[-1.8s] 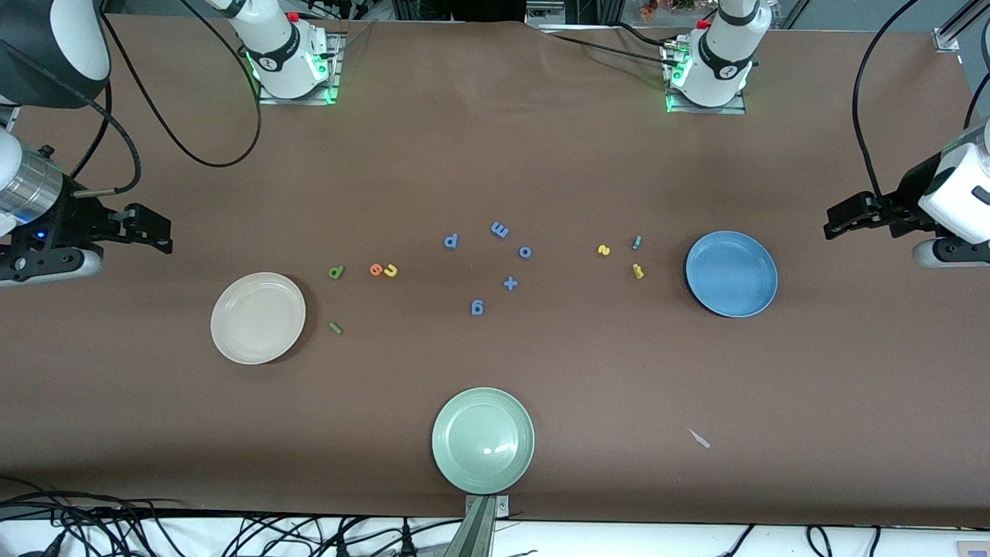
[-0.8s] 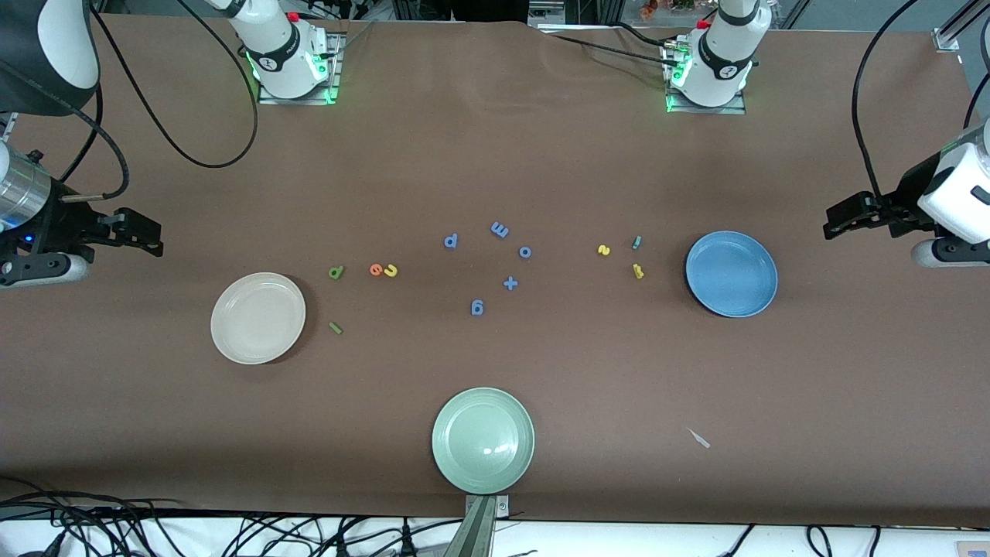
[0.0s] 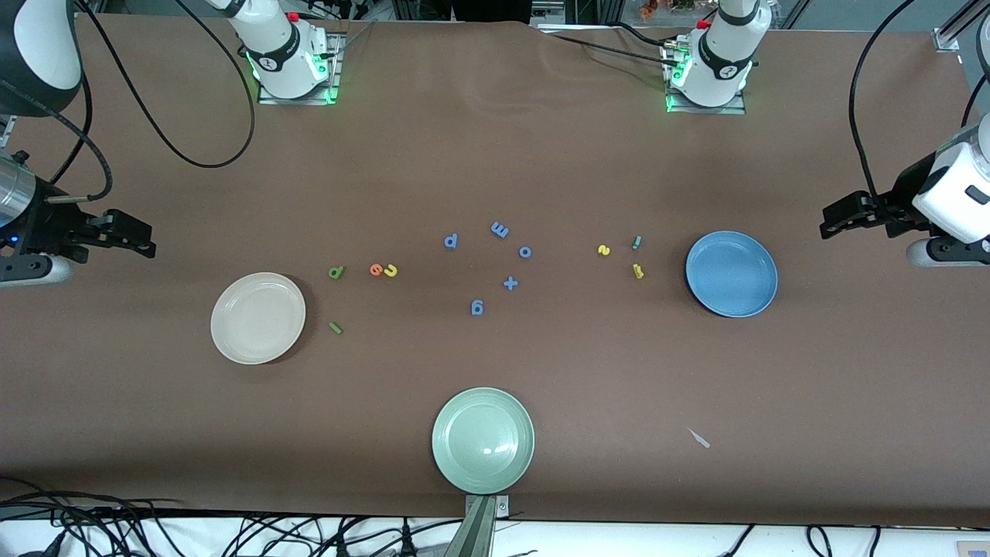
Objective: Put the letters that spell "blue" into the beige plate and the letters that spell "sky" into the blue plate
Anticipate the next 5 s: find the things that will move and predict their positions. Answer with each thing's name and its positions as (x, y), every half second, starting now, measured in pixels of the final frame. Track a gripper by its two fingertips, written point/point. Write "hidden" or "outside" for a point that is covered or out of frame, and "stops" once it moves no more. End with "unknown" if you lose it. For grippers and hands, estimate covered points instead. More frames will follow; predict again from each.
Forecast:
robot's left gripper: (824, 232)/(884, 231) (823, 232)/(883, 231) (800, 248)/(857, 245) (735, 295)/(783, 288) (681, 303)/(720, 291) (647, 292)/(679, 277) (627, 282)/(653, 271) (630, 275)/(652, 267) (632, 273)/(646, 268) (636, 271)/(640, 270) (670, 274)/(674, 272)
robot's right gripper: (91, 257)/(152, 252) (103, 263)/(162, 258) (146, 282)/(200, 278) (221, 284)/(269, 286) (292, 284)/(332, 294) (313, 272)/(350, 283) (313, 263)/(349, 276) (317, 262)/(351, 274) (323, 265)/(350, 274) (332, 269)/(342, 273) (296, 280)/(308, 282)

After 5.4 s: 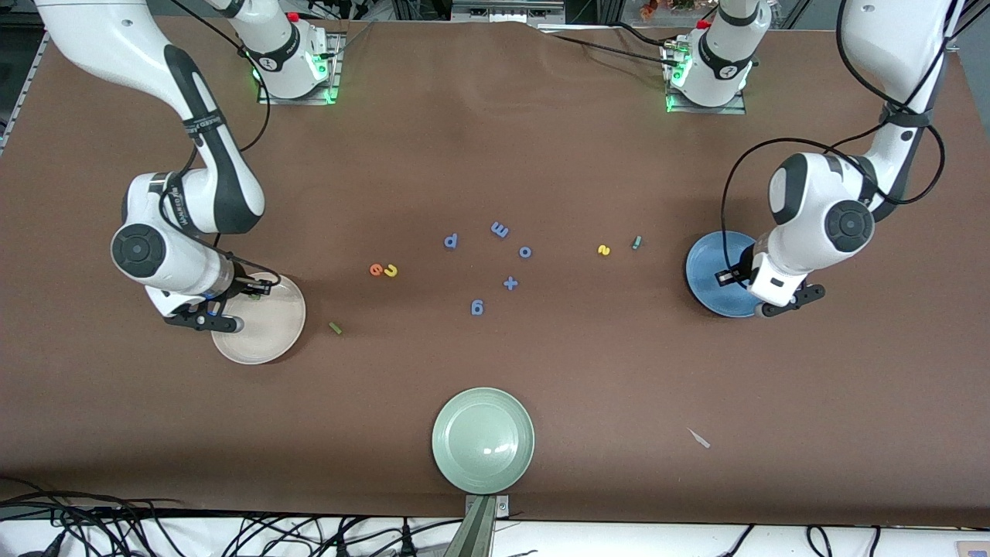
robot's left gripper: (723, 278)/(727, 277) (722, 274)/(726, 272) (713, 274)/(737, 268) (673, 268)/(706, 256) (632, 251)/(661, 246) (623, 241)/(651, 246) (628, 240)/(650, 246) (628, 237)/(649, 244) (628, 237)/(648, 243) (631, 238)/(645, 242) (644, 244)/(648, 246)
robot's right gripper: (250, 289)/(263, 291) (266, 289)/(290, 293) (294, 299)/(320, 305) (313, 310)/(340, 319) (324, 319)/(350, 328) (321, 320)/(348, 329) (324, 324)/(350, 333) (327, 325)/(348, 332) (329, 326)/(346, 332) (330, 327)/(344, 332) (322, 326)/(336, 331)

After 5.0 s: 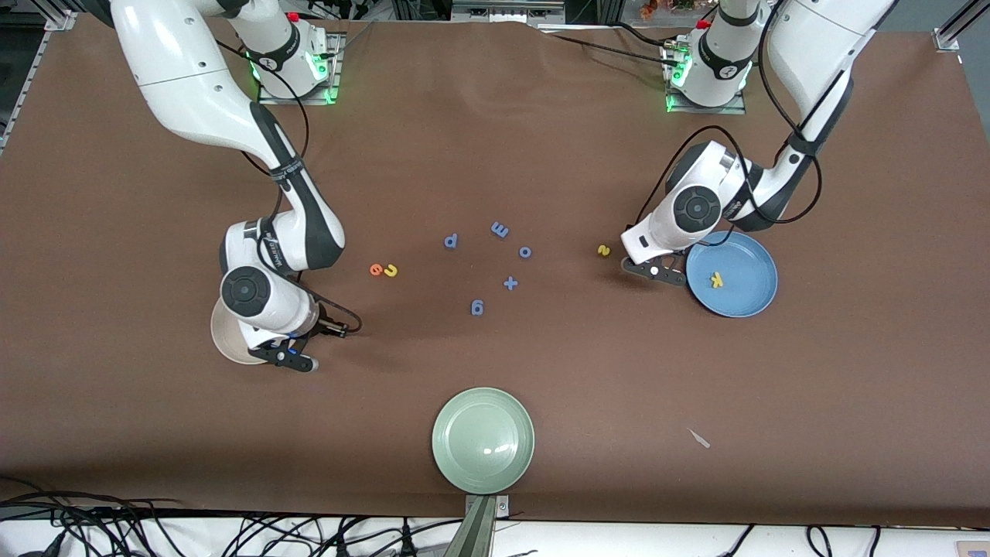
robot's left gripper: (644, 244)/(648, 246) (689, 259)/(693, 260) (715, 252)/(719, 252) (707, 248)/(729, 248) (649, 253)/(688, 247) (614, 258)/(643, 236) (588, 264)/(601, 232) (589, 260)/(602, 231) (594, 257)/(604, 235) (595, 254)/(603, 237) (597, 251)/(601, 243)
robot's right gripper: (322, 326)/(336, 331) (280, 322)/(296, 325) (275, 304)/(291, 307) (275, 297)/(301, 303) (333, 280)/(356, 290) (357, 265)/(378, 275) (361, 264)/(383, 274) (365, 267)/(386, 277) (368, 266)/(388, 276) (373, 267)/(384, 273) (329, 274)/(341, 278)

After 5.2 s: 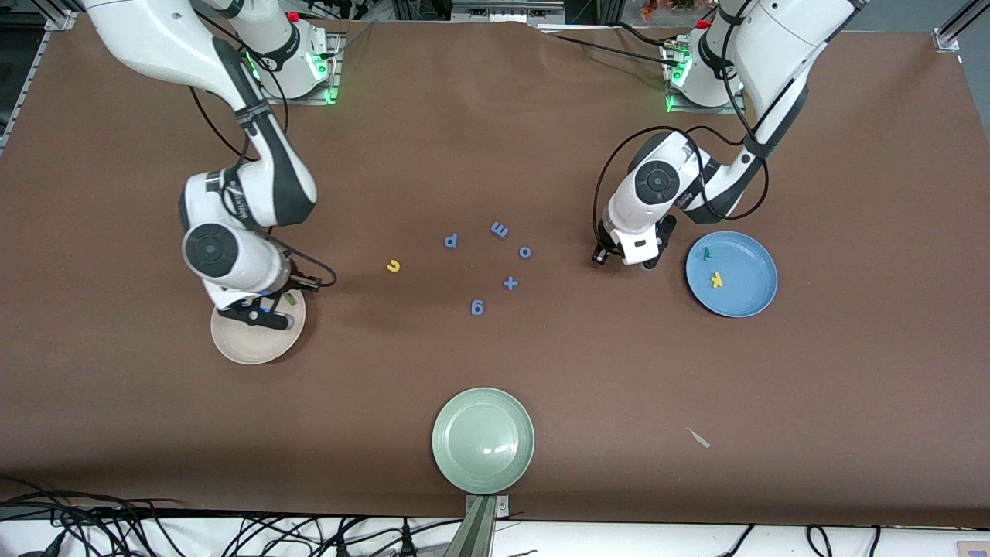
robot's left gripper: (597, 251)/(601, 243) (616, 263)/(620, 255) (682, 282)/(686, 273) (722, 284)/(727, 276) (734, 274)/(743, 263) (733, 285)/(761, 257) (792, 276)/(831, 252) (847, 267)/(891, 249) (883, 261)/(930, 245) (854, 247)/(909, 234) (834, 226)/(890, 217)
robot's right gripper: (295, 281)/(308, 285) (261, 287)/(281, 290) (286, 282)/(310, 287) (362, 260)/(385, 269) (380, 260)/(403, 270) (381, 259)/(403, 269) (390, 264)/(399, 268) (321, 280)/(332, 283) (246, 298)/(260, 299) (239, 303)/(268, 306) (222, 295)/(259, 297)

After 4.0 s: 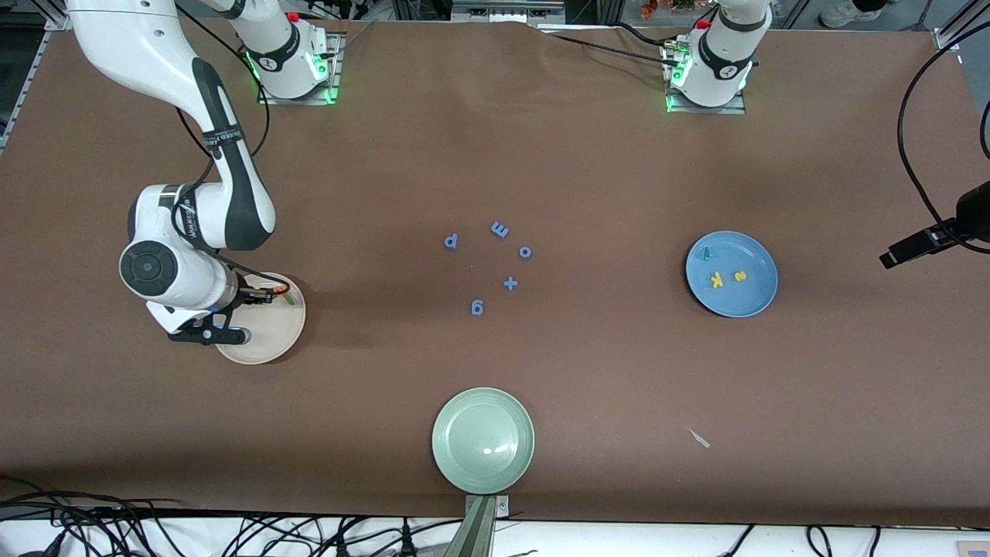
robot's left gripper: (883, 261)/(930, 245) (854, 247)/(909, 234) (834, 226)/(890, 217) (824, 223)/(883, 215) (824, 221)/(883, 216) (823, 219)/(883, 216) stops
robot's right gripper: (246, 298)/(260, 299) (239, 303)/(268, 306) (222, 295)/(259, 297) (162, 238)/(217, 239) (142, 236)/(199, 236) (131, 228)/(189, 227) (116, 227)/(175, 227) (104, 228)/(165, 229) (94, 228)/(154, 230) stops

